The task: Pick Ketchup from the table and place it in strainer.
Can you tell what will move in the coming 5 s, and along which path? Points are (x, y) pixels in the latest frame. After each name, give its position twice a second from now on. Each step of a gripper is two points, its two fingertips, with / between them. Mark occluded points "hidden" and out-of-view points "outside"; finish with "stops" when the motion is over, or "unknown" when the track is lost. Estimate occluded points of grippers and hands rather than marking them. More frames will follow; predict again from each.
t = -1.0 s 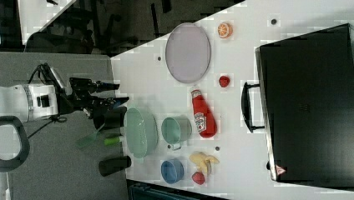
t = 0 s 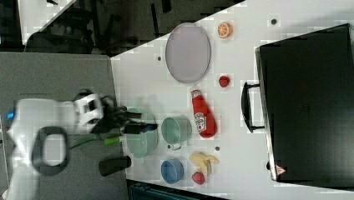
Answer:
red ketchup bottle: (204, 114) (204, 114) (204, 114) (204, 115) (204, 115) (194, 119) (154, 113) (134, 120) (129, 127) (136, 132) (142, 136)
black robot gripper: (142, 115)/(157, 127) (184, 117)/(190, 120) (190, 112)/(196, 114) (199, 114)/(205, 115) (209, 118)/(215, 120) (199, 122)/(205, 124) (157, 116)/(165, 118) (136, 123)/(144, 125) (127, 131)/(136, 132) (130, 137)/(137, 138) (130, 137)/(137, 139)

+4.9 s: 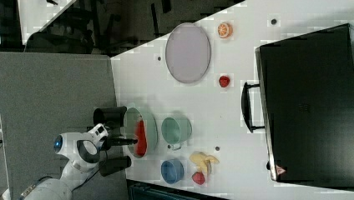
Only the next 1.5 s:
black robot gripper: (132, 141)/(138, 141) (126, 126)/(135, 132) (121, 110)/(132, 123) (116, 97)/(129, 115)

